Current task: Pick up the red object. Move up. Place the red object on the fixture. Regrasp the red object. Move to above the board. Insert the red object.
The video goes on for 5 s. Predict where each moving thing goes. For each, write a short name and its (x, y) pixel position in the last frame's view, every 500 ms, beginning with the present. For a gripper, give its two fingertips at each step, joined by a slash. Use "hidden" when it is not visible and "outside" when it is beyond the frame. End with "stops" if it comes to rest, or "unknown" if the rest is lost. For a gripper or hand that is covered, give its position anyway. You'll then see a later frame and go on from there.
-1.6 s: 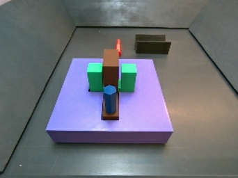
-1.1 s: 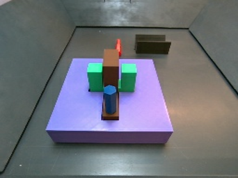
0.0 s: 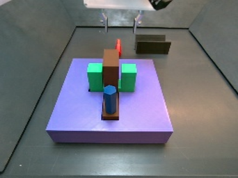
red peg: (118, 48) (118, 48) (118, 48) (118, 48) (118, 48) (118, 48) (118, 48) (117, 47) (114, 47) stops
gripper: (133, 32)/(107, 31) (130, 39)/(105, 37) (128, 50)/(105, 49) (126, 51)/(104, 49) (126, 50)/(104, 48) (125, 51)/(103, 49) (125, 52)/(103, 50) (124, 52)/(103, 51) (118, 51)/(108, 51) stops

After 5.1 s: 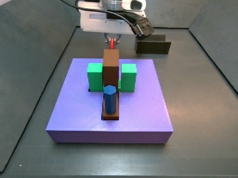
red peg: (112, 47) (115, 38) (118, 29) (129, 18) (134, 13) (139, 12) (148, 23) (152, 32) (158, 37) (160, 38) (160, 38)
gripper: (117, 50)/(107, 50) (116, 39)/(106, 39) (124, 30)/(112, 29) (135, 15)/(123, 13) (141, 8)/(129, 6) (147, 7)/(135, 5) (155, 16)/(143, 15) (160, 26)/(148, 26) (166, 32)/(155, 32) (173, 32)/(149, 32) (184, 20)/(157, 21)

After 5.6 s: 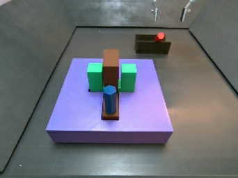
red peg: (160, 38) (160, 38) (160, 38) (160, 38) (160, 38) hidden hidden hidden hidden hidden (162, 20)
gripper: (181, 20)/(156, 20) (178, 18)/(154, 17) (172, 17)/(149, 17) (175, 18)/(149, 20) (178, 21)/(152, 23) (172, 37)/(148, 40) (172, 38)/(149, 41) (165, 39)/(155, 40) (165, 38)/(155, 40) (163, 37)/(152, 38) (167, 29)/(156, 30)

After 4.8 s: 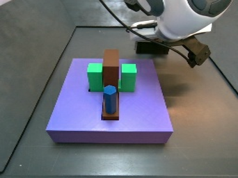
red peg: hidden (162, 20) hidden hidden hidden hidden hidden (114, 3) (115, 7) (115, 12) (116, 19)
gripper: (164, 36)/(153, 37) (172, 1)/(160, 3) outside outside outside outside outside outside outside outside (126, 5)/(105, 5)

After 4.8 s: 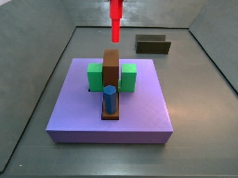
red peg: (116, 16) (116, 24) (117, 24) (118, 24) (119, 24) (120, 22) (118, 8) (114, 9) (115, 8) (118, 8) (110, 22)
gripper: outside (126, 11)/(105, 11) (127, 11)/(106, 12) (128, 11)/(107, 12) (129, 10)/(108, 11) (130, 9)/(110, 10) outside outside outside outside (117, 15)/(99, 15)

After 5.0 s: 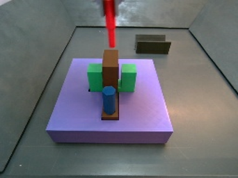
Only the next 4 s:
red peg: (110, 22) (106, 36) (110, 40) (113, 44) (116, 49) (114, 54) stops
gripper: (117, 15)/(99, 15) (114, 29)/(97, 29) (124, 37)/(108, 35) (122, 40)/(107, 36) (126, 45)/(111, 41) (121, 53)/(107, 48) (121, 52)/(107, 48) (118, 53)/(104, 50) (123, 55)/(110, 51)

